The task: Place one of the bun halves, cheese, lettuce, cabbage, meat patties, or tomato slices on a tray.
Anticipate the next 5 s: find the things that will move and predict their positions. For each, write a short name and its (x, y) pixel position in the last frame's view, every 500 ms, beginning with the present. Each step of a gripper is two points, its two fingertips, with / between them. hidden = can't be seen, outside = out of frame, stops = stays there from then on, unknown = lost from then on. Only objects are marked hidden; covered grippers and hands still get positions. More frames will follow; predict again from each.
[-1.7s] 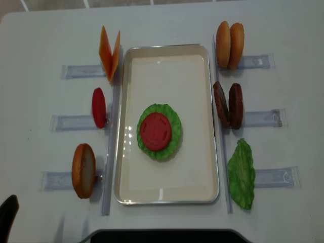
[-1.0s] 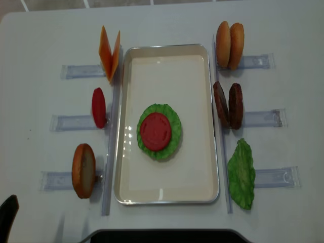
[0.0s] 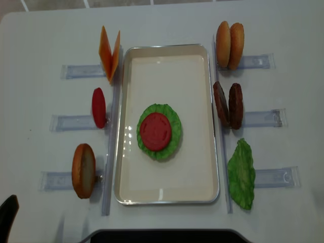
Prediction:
brown meat patty: (221, 104) (221, 104) (221, 104) (221, 104) (221, 104) (222, 105) (223, 105) (206, 86) (167, 91) (145, 104) (145, 114)
left gripper: (15, 196)/(0, 192) (15, 196)/(0, 192) (15, 196)/(0, 192) (13, 196)/(0, 192) (11, 195)/(0, 192) (10, 195)/(0, 192) (9, 195)/(0, 192) (6, 194)/(0, 193) (3, 194)/(0, 193) stops
right gripper: outside outside (282, 65)/(306, 66) (230, 73)/(253, 71) (208, 91)/(229, 88) (207, 103)/(228, 99) (217, 102)/(226, 100) (201, 80)/(209, 79) (165, 85)/(172, 83) (145, 98)/(151, 96) (145, 108)/(151, 106)

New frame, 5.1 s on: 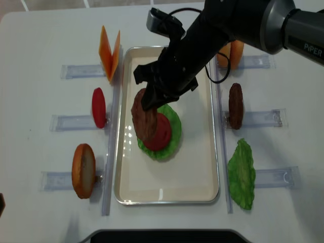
brown meat patty: (144, 115) (147, 115) (151, 120) (154, 123) (158, 125) stops
right gripper: (145, 109)/(151, 107) (148, 110)/(153, 108) (151, 115)/(157, 112) (151, 117)/(161, 115) (152, 117)/(172, 114) (159, 96)/(187, 92) (191, 59)/(223, 51) (295, 32)/(323, 28) outside outside outside

